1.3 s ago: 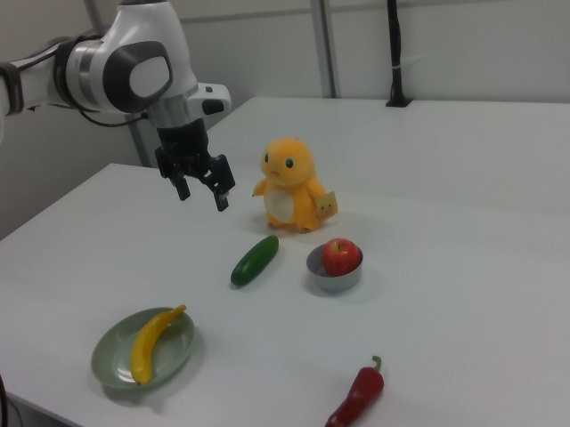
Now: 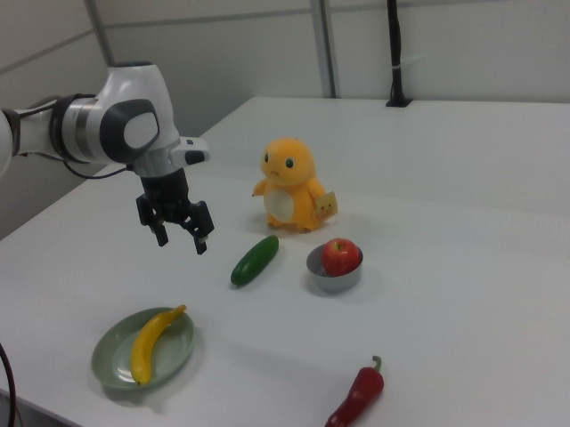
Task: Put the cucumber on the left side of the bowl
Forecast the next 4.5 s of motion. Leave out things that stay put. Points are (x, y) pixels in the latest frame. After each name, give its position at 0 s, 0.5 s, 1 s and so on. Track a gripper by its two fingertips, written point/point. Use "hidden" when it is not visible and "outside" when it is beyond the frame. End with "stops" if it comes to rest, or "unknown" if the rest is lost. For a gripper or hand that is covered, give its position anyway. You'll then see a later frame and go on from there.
green cucumber: (255, 261) (255, 261) (255, 261) (257, 257) (262, 248) (273, 254) (280, 259) (280, 262) stops
gripper: (202, 252)/(167, 244) (229, 245)/(196, 238) (262, 256)/(233, 250) (266, 265)/(247, 262) (270, 253)/(256, 251) (289, 259)/(274, 258) (292, 261)/(269, 259) (280, 241)/(251, 236) (230, 210)/(200, 203) (217, 199)/(188, 189)

